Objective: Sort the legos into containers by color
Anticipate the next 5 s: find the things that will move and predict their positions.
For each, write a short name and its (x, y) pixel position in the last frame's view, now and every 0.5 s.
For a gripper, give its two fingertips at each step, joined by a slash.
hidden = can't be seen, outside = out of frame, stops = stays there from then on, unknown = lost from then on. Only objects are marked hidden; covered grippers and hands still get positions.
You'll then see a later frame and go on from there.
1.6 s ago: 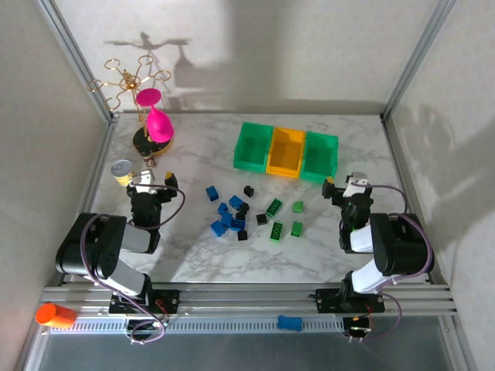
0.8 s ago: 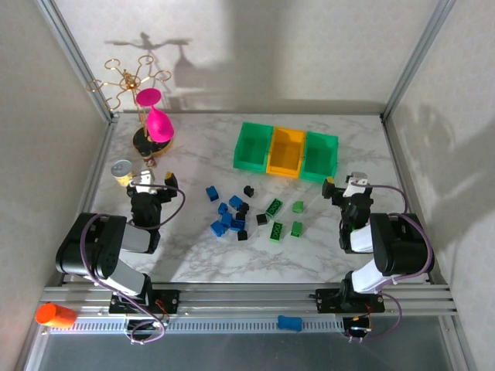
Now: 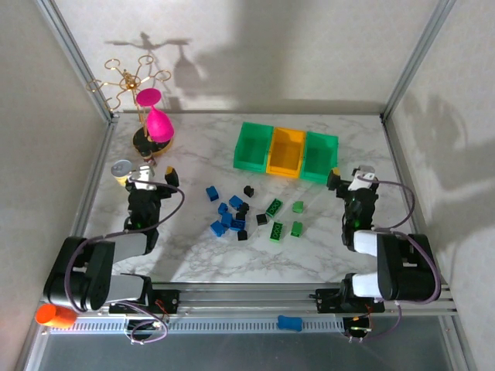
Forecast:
robot's left gripper: (140, 172)/(168, 168) (132, 170)/(158, 160) (155, 173)/(177, 163) (203, 194)/(226, 193) (215, 194)/(240, 194) (214, 192)/(239, 192) (214, 192)/(239, 191) (206, 183)/(231, 180) (197, 176)/(223, 171) (196, 174)/(221, 170) (193, 174)/(218, 169)
robot's right gripper: (338, 169)/(365, 174) (351, 159)/(374, 174) (321, 165)/(344, 177) (295, 195)/(318, 201) (294, 205)/(309, 208) (292, 204)/(302, 206) (293, 203)/(299, 203) (281, 174)/(287, 174) (256, 157)/(261, 157) (249, 151)/(254, 151) (249, 159)/(254, 159)

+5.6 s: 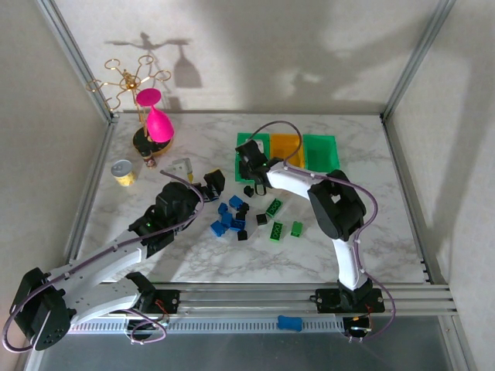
robot's left gripper: (192, 174)/(217, 169) (196, 177)/(220, 173) (211, 188)/(234, 186) (212, 192)/(236, 190) (213, 193)/(236, 191) (212, 192)/(235, 190) (206, 190)/(230, 187) (192, 179)/(216, 173) (189, 176)/(213, 168) (190, 176)/(214, 169) (195, 178)/(218, 171)
robot's right gripper: (246, 168)/(256, 168) (251, 159)/(265, 159) (266, 200)/(284, 203) (266, 207)/(283, 211) (271, 206)/(282, 209) (272, 206)/(280, 207) (268, 195)/(277, 196) (248, 164)/(257, 165) (247, 159)/(255, 159) (244, 160)/(255, 160) (248, 152)/(262, 152)

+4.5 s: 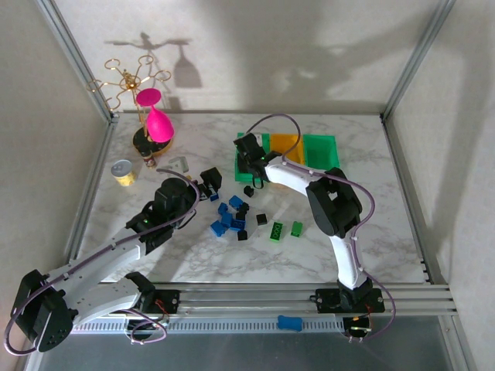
robot's left gripper: (190, 176)/(214, 169) (195, 178)/(219, 172) (209, 194)/(232, 191) (211, 207)/(234, 203) (209, 207)/(232, 203) (207, 207)/(231, 203) (207, 205)/(231, 201) (202, 191)/(226, 187) (193, 183)/(218, 177) (188, 180)/(213, 173) (189, 180)/(213, 173)
robot's right gripper: (244, 160)/(255, 160) (249, 152)/(262, 152) (260, 192)/(276, 192) (264, 226)/(282, 227) (269, 234)/(284, 235) (271, 233)/(281, 234) (269, 221)/(277, 222) (264, 181)/(273, 182) (250, 161)/(258, 161) (245, 161)/(254, 161) (246, 157)/(258, 157)

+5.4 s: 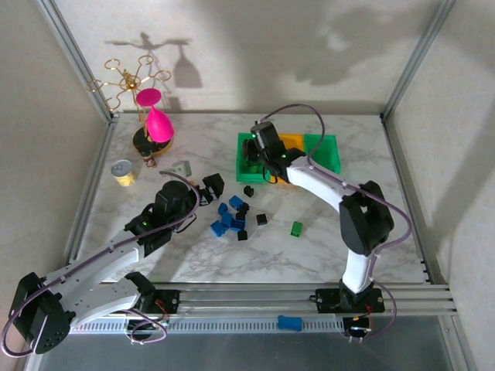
robot's left gripper: (193, 181)/(217, 175) (215, 190)/(238, 187) (224, 208)/(247, 207) (228, 211)/(251, 209) (227, 210)/(250, 208) (227, 210)/(250, 208) (221, 206)/(244, 203) (203, 193)/(227, 187) (196, 185)/(220, 179) (196, 184)/(220, 178) (201, 185)/(224, 180)
robot's right gripper: (248, 146)/(261, 147) (267, 172)/(283, 173) (283, 212)/(302, 214) (290, 227)/(308, 230) (289, 227)/(303, 230) (292, 227)/(300, 229) (284, 207)/(293, 208) (254, 169)/(262, 169) (245, 158)/(253, 157) (246, 155)/(258, 154) (250, 152)/(263, 151)

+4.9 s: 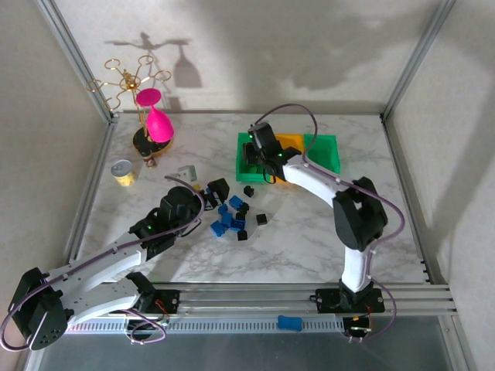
robot's left gripper: (199, 185)/(223, 179) (214, 193)/(237, 190) (213, 204)/(235, 200) (210, 204)/(233, 200) (209, 204)/(232, 199) (209, 204)/(232, 199) (213, 199)/(237, 196) (220, 188)/(245, 186) (215, 184)/(240, 181) (213, 182)/(237, 178) (209, 188)/(233, 184)
robot's right gripper: (248, 150)/(261, 149) (255, 186)/(270, 184) (259, 217)/(277, 213) (258, 223)/(274, 219) (257, 221)/(269, 219) (259, 220)/(267, 218) (270, 192)/(279, 192) (282, 165)/(291, 166) (281, 164)/(290, 164) (280, 157)/(291, 159) (268, 175)/(281, 175)

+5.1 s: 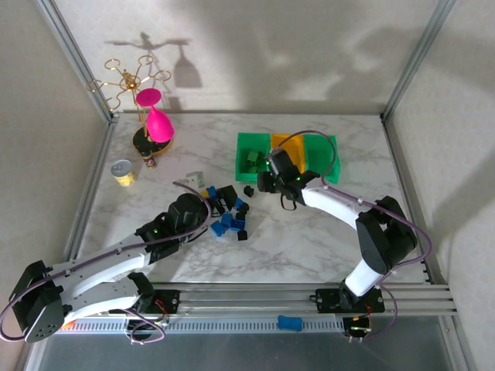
black lego brick: (248, 191) hidden hidden hidden hidden hidden hidden (282, 152) stops
robot's left gripper: (207, 191)/(231, 186) (199, 196)/(222, 189) (196, 196)/(218, 188) (196, 196)/(218, 188) (195, 196)/(217, 188) (203, 193)/(227, 187) (217, 186)/(241, 182) (218, 186)/(242, 182) (213, 184)/(237, 181) (201, 195)/(225, 189) (195, 199)/(219, 192)
robot's right gripper: (263, 181)/(276, 180) (243, 195)/(256, 193) (241, 189)/(253, 188) (243, 188)/(250, 187) (250, 187)/(257, 186) (277, 168)/(284, 168) (288, 159)/(295, 160) (283, 154)/(291, 155) (273, 164)/(284, 165) (247, 196)/(260, 194) (235, 206)/(249, 205)

